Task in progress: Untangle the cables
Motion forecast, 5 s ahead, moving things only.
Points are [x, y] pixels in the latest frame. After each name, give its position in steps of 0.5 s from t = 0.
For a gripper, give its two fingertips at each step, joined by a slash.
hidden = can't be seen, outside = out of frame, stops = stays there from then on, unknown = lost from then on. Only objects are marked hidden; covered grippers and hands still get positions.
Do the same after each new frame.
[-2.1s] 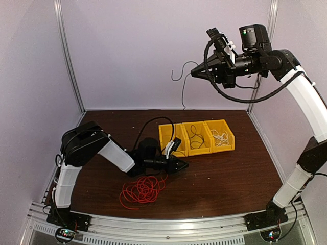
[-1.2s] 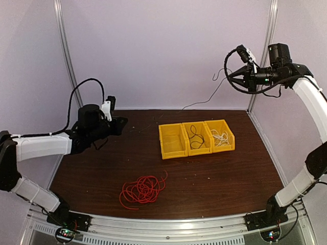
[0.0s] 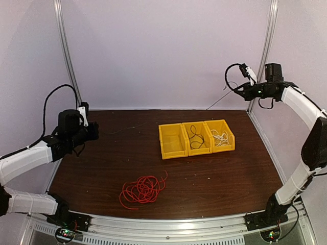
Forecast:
black cable: [173, 116] [179, 119] [191, 118] [194, 132] [194, 134] [195, 135] [195, 135] [195, 134] [196, 133] [196, 135] [196, 136]
robot's left gripper: [97, 125]/[97, 125] [139, 96]/[139, 96] [180, 86]/[180, 86] [187, 104]/[187, 104] [187, 106]/[187, 106] [187, 106]/[187, 106] [191, 106]/[191, 106] [188, 108]/[192, 108] [134, 88]/[141, 87] [113, 113]/[121, 114] [111, 116]/[119, 118]
robot's right gripper: [234, 91]/[234, 91] [205, 101]/[205, 101] [201, 117]/[201, 117] [199, 131]/[201, 130] [212, 129]/[216, 126] [213, 117]/[217, 112] [191, 115]/[193, 110] [193, 112]/[194, 112] [202, 108]/[202, 108] [196, 131]/[196, 131] [196, 142]/[196, 142]

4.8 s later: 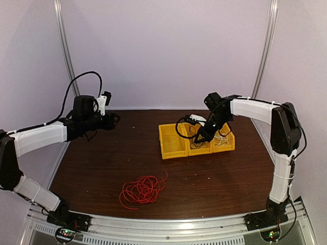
thin red cable: [147, 188] [147, 188] [147, 188] [147, 188] [147, 188] [147, 188] [147, 188] [147, 188] [147, 186] [145, 181] [147, 166]
robot's left gripper: [111, 116]/[120, 118] [110, 117]/[118, 119] [110, 118]/[119, 120] [113, 114]/[121, 117] [109, 117]/[118, 119] [110, 139]/[118, 141] [119, 151]/[125, 153] [118, 152]/[125, 153] [121, 151]/[127, 152] [134, 152]/[138, 159] [149, 158]/[151, 161]
robot's right gripper: [196, 142]/[196, 142] [194, 136]/[194, 136] [195, 138]/[198, 135] [197, 117]/[201, 112] [188, 119]/[193, 114] [169, 153]/[170, 146] [171, 182]/[169, 174] [168, 181]/[169, 175] [163, 177]/[164, 177] [150, 150]/[150, 150] [142, 124]/[142, 124]

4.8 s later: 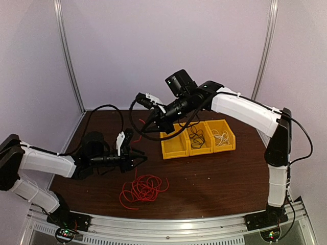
thin red cable: [143, 175] [154, 149] [168, 122] [196, 89] [243, 98] [246, 109] [229, 117] [195, 129] [181, 121] [195, 144] [212, 169]
thick red cable: [143, 189] [143, 188] [143, 186] [144, 182] stops
robot's left gripper: [144, 154]/[147, 158] [150, 162]/[152, 165] [151, 161]/[154, 163] [146, 162]/[148, 164] [127, 166]/[130, 168] [128, 149]/[135, 154] [145, 135]/[151, 140] [138, 136]/[145, 141] [138, 142]/[145, 146] [150, 150]/[155, 155] [153, 152]/[158, 158]
robot's right gripper: [143, 131]/[143, 131] [152, 93]/[152, 92] [204, 36]/[204, 36] [259, 4]/[259, 4] [271, 11]/[271, 11] [261, 54]/[261, 54] [253, 50]/[253, 50] [197, 69]/[197, 69] [210, 40]/[210, 40] [250, 98]/[251, 98] [253, 126]/[257, 119]

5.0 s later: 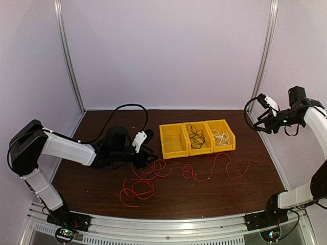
thin red cable: [212, 169] [212, 169] [212, 169] [214, 168] [214, 168] [214, 168] [208, 166] [202, 169] [200, 170] [199, 170] [199, 168]
robot's left gripper: [153, 152]/[158, 158] [153, 156]/[158, 161] [151, 156]/[156, 160] [155, 157]/[159, 162] [159, 160]/[163, 166] [157, 162]/[161, 167] [159, 160]/[163, 166] [166, 161]/[169, 169] [173, 159]/[177, 165] [181, 159]/[184, 166] [183, 155]/[186, 160]
robot's right gripper: [253, 126]/[257, 119] [217, 168]/[217, 160] [209, 180]/[207, 172] [201, 170]/[201, 169] [198, 174]/[197, 168] [203, 180]/[202, 172] [196, 166]/[196, 165] [192, 163]/[192, 162] [191, 165]/[191, 165] [191, 165]/[191, 165] [190, 163]/[190, 162]

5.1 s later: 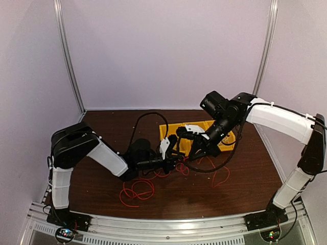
thin red cable: [199, 167] [186, 147] [188, 136] [191, 153] [193, 157] [193, 158] [192, 158] [192, 159] [192, 158] [193, 152] [195, 134]
robot's left gripper: [185, 156]/[187, 158] [184, 151]/[184, 151] [174, 158]/[177, 161] [163, 143]/[168, 148] [172, 142]/[176, 148] [178, 139]/[181, 144] [180, 140]/[182, 146] [179, 141]/[179, 143] [180, 141]/[181, 145] [181, 145]/[181, 145] [155, 159]/[155, 159]
robot's right gripper: [189, 160]/[189, 160] [186, 127]/[186, 126] [192, 117]/[192, 117] [193, 137]/[193, 137] [193, 139]/[193, 139] [190, 142]/[190, 142] [190, 143]/[190, 143] [190, 143]/[189, 143] [189, 143]/[189, 143] [190, 142]/[190, 142] [211, 108]/[211, 108]

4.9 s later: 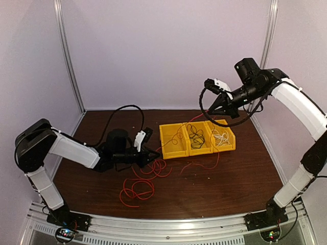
thin red cable: [193, 138] [200, 124] [202, 116] [192, 95] [187, 98] [179, 103] [177, 112] [177, 122] [174, 124] [170, 123] [163, 123]
robot's left gripper: [159, 155]/[159, 155] [151, 163]/[151, 163] [149, 157]/[149, 157] [150, 143]/[156, 148] [134, 132]/[142, 137] [121, 136]/[131, 140] [118, 137]/[128, 141] [117, 139]/[127, 142] [117, 141]/[128, 145] [119, 142]/[130, 146] [121, 144]/[131, 148]
robot's right gripper: [208, 113]/[208, 113] [222, 86]/[222, 86] [220, 77]/[220, 77] [193, 57]/[193, 57] [187, 54]/[187, 53] [181, 56]/[181, 56] [174, 79]/[174, 79] [174, 100]/[174, 100] [172, 99]/[172, 99] [161, 95]/[161, 95] [152, 97]/[152, 96]

